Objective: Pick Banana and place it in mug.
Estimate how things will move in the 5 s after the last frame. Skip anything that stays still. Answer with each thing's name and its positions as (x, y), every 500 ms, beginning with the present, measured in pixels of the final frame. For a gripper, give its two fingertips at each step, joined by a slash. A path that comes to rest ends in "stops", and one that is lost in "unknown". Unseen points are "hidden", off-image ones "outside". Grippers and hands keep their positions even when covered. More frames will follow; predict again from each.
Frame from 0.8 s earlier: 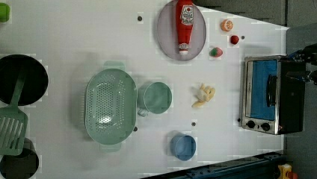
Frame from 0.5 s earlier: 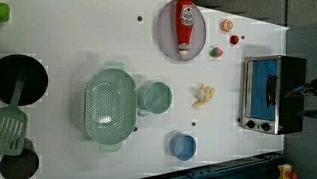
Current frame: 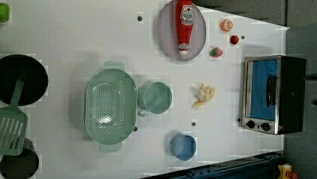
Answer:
peeled toy banana: (204, 95) (204, 95) (204, 95) (204, 95) (208, 95) (235, 92) (262, 90) (253, 93) (231, 99) (184, 106) (168, 106)
black robot gripper: (304, 78)/(314, 98) (230, 89)/(243, 106) (216, 90)/(228, 105) (203, 92)/(213, 105) (196, 94)/(205, 104) (224, 92)/(231, 101) (251, 89)/(257, 98) (241, 94)/(247, 102) (219, 100)/(226, 109) (172, 109)/(179, 116) (157, 106)/(164, 115)

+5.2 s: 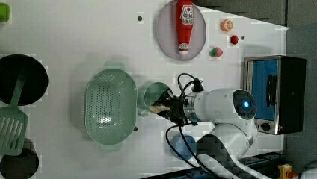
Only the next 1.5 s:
peeled toy banana: (162, 106) (157, 100) stops
black robot gripper: (151, 105)/(158, 114) (156, 94)/(166, 112) (176, 87)/(187, 110) (241, 72)/(248, 98)

